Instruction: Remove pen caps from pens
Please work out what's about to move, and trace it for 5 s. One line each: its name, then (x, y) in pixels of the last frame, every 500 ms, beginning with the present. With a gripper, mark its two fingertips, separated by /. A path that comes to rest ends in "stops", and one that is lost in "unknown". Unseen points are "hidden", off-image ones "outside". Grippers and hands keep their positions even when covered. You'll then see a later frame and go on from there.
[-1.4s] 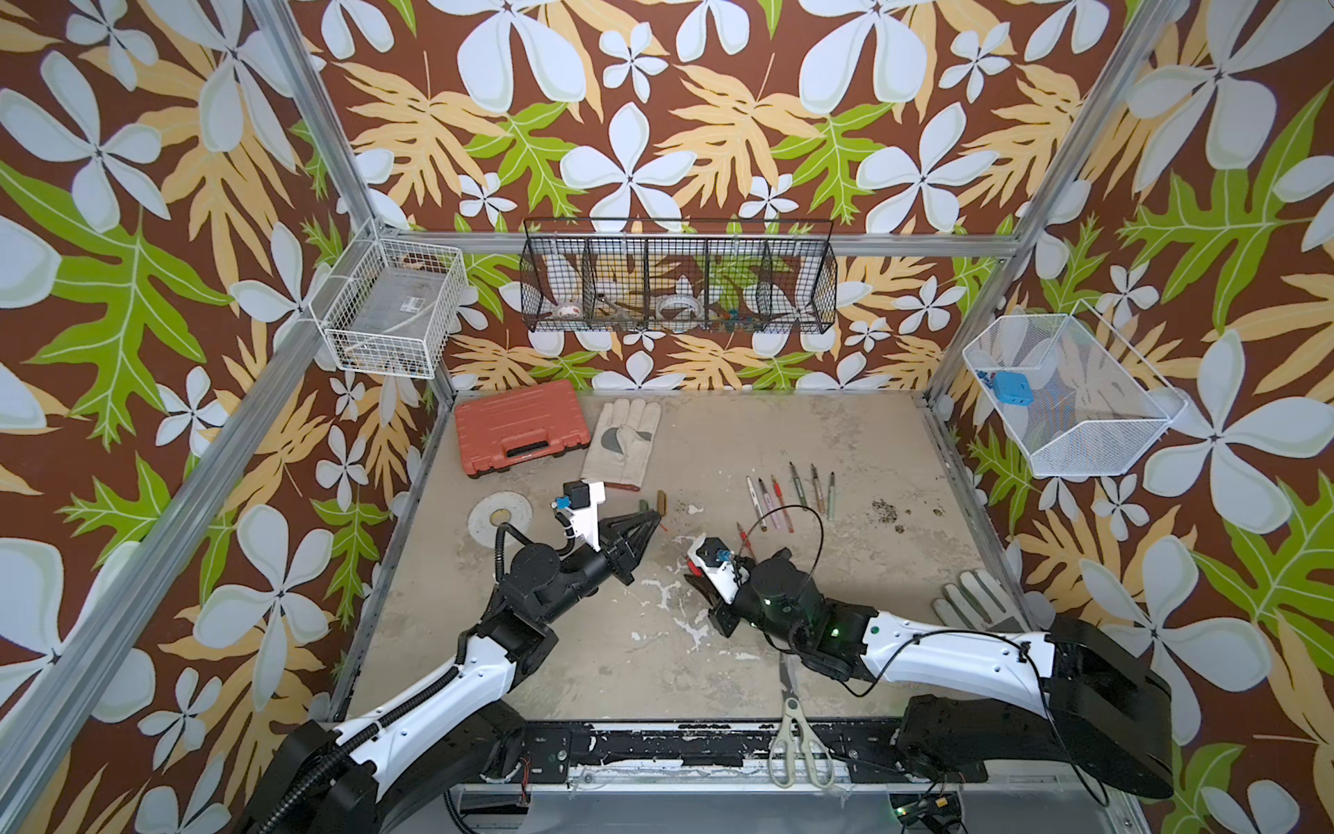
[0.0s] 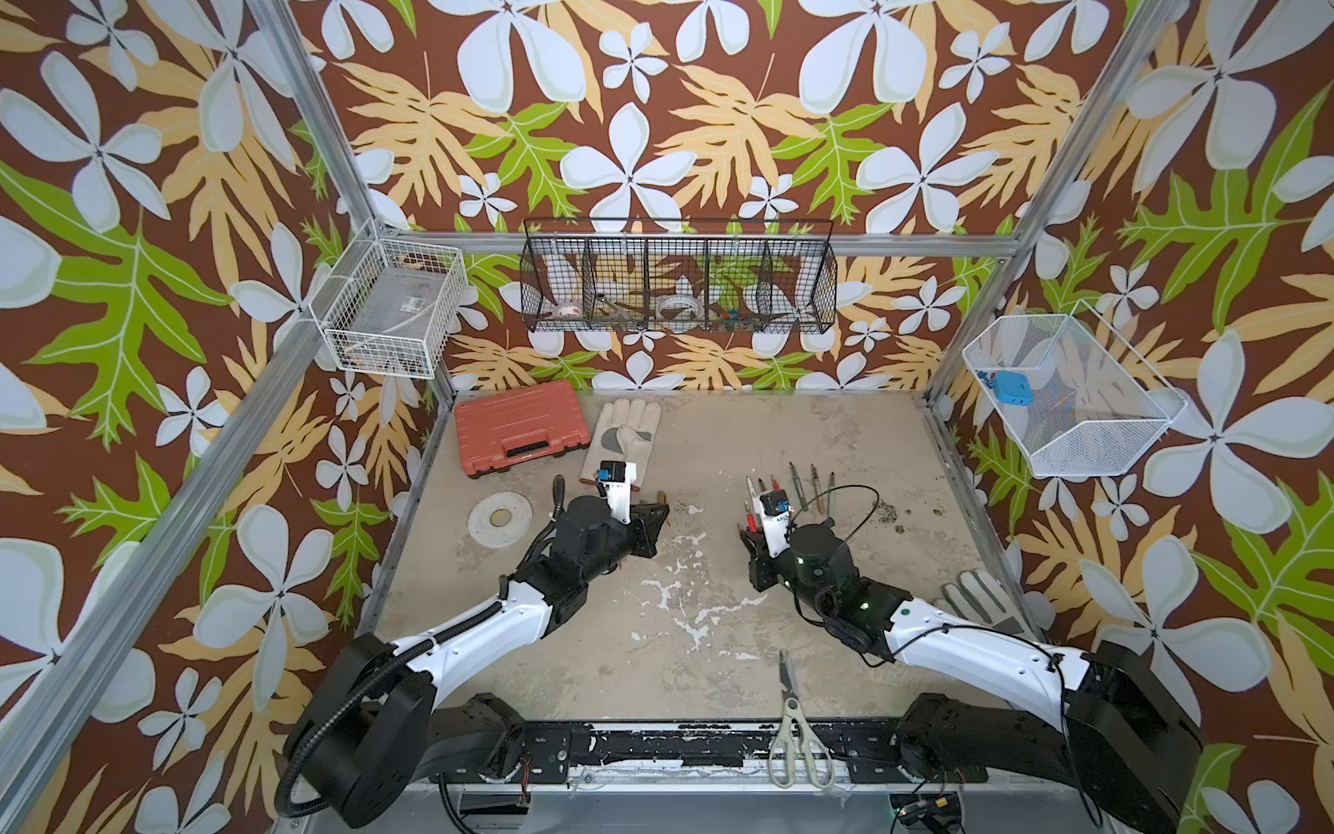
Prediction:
red pen: (755, 536) (783, 531) (794, 530) (794, 530) hidden hidden hidden (830, 550) stops
robot's left gripper: (664, 508)/(668, 508) (674, 534)/(678, 534) (672, 542)/(677, 542) (667, 545)/(676, 545) (664, 527)/(682, 530) (652, 515)/(672, 521) (637, 512)/(661, 519) (591, 515)/(621, 520) (551, 511)/(587, 509) (455, 540)/(514, 514) (481, 526)/(538, 516)
robot's right gripper: (742, 533)/(744, 532) (781, 524)/(783, 523) (781, 528)/(783, 528) (780, 527)/(783, 527) (807, 526)/(809, 526) (803, 543)/(805, 544) (799, 542)/(812, 544) (828, 519)/(849, 522) (858, 494)/(894, 505) (870, 503)/(926, 520) (861, 511)/(915, 520)

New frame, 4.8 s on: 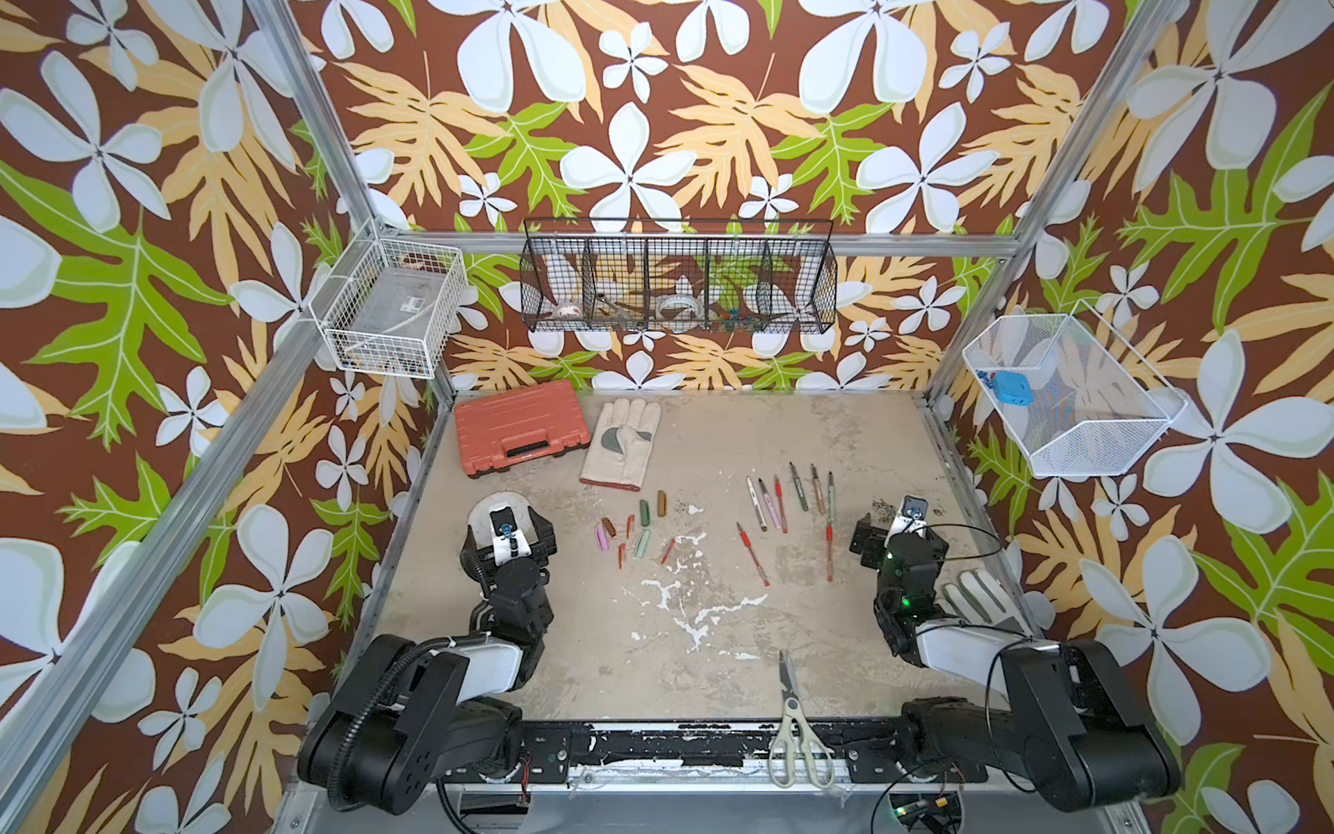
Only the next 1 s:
robot's left gripper: (470, 528)/(526, 511) (496, 515)/(550, 508) (498, 515)/(552, 508)

